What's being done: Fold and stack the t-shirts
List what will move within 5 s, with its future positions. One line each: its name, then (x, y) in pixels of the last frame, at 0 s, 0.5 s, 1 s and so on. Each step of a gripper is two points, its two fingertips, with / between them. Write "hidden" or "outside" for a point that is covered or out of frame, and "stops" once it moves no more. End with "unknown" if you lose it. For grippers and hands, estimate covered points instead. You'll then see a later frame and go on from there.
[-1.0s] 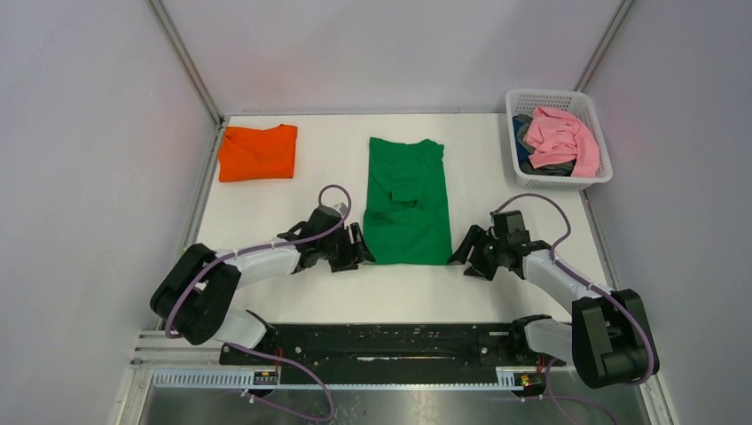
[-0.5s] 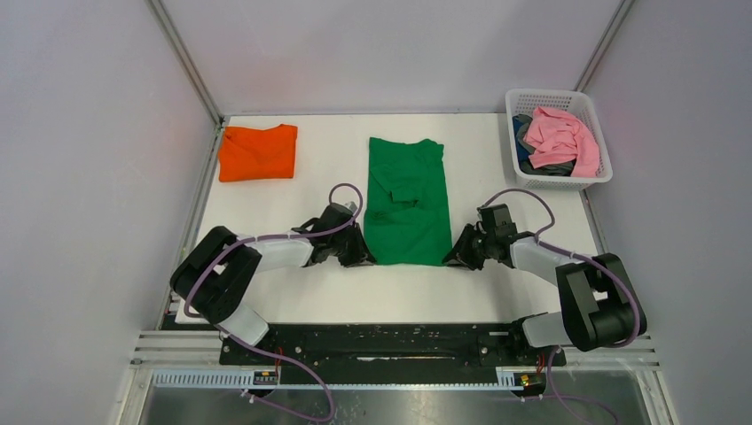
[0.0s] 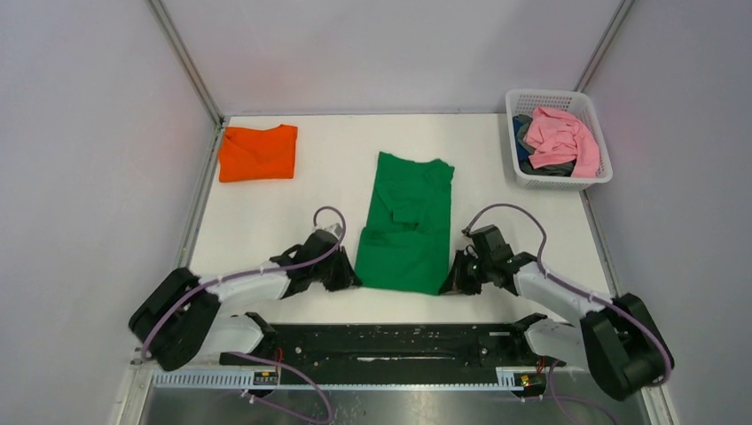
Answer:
green t-shirt: (407, 227) (401, 250) (404, 238) (406, 232) (407, 226) (411, 221) (411, 221) (409, 220) (411, 227) (413, 235) (416, 243)
robot's left gripper: (360, 283)/(361, 283) (353, 299)/(354, 299) (360, 241)/(361, 241) (368, 209)/(368, 209) (382, 190)/(382, 190) (381, 182)/(404, 170) (395, 185)/(419, 175) (393, 192)/(415, 178) (361, 211)/(387, 199) (343, 236)/(372, 226) (383, 240)/(393, 238)
robot's right gripper: (440, 291)/(440, 291) (438, 312)/(438, 312) (432, 275)/(432, 275) (436, 237)/(436, 237) (445, 218)/(445, 218) (452, 194)/(465, 214) (432, 196)/(450, 211) (427, 194)/(445, 212) (418, 211)/(439, 225) (457, 213)/(480, 226) (482, 222)/(507, 238)

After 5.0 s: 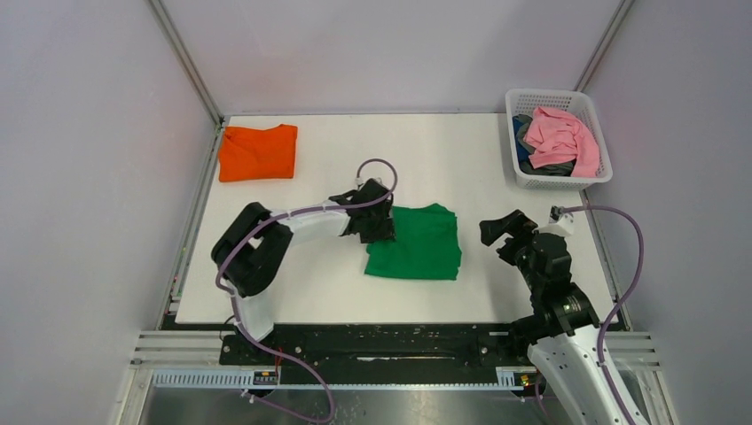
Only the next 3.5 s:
green t-shirt: (415, 243) (394, 220) (336, 173) (292, 140) (281, 125) (273, 127) (266, 138) (259, 150)
robot's left gripper: (381, 240)/(394, 237) (372, 221)/(374, 221) (313, 162)/(315, 163) (278, 120)/(280, 120) (273, 112)/(275, 113) (263, 108)/(265, 109) (243, 130)/(246, 130) (218, 132)/(248, 130)

